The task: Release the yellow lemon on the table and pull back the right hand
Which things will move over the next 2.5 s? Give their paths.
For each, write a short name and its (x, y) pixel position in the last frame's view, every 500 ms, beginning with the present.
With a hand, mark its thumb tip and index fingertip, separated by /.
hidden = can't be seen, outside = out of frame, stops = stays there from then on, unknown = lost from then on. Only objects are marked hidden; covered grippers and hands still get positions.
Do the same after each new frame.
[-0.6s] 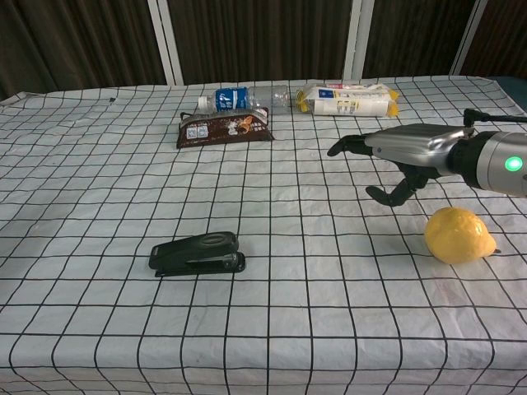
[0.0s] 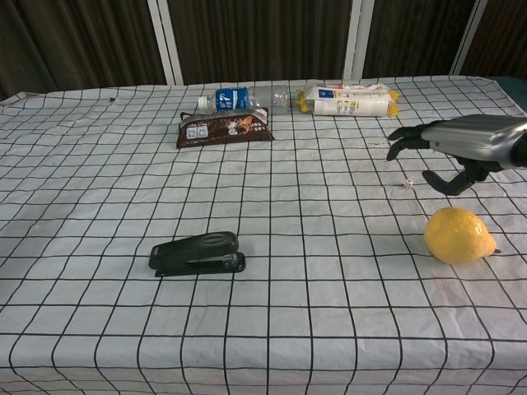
right robot hand: (424, 173)/(388, 159) (448, 177)/(414, 168) (444, 186)/(410, 176) (446, 190)/(412, 181) (467, 189)/(429, 174) (512, 165)/(459, 131)

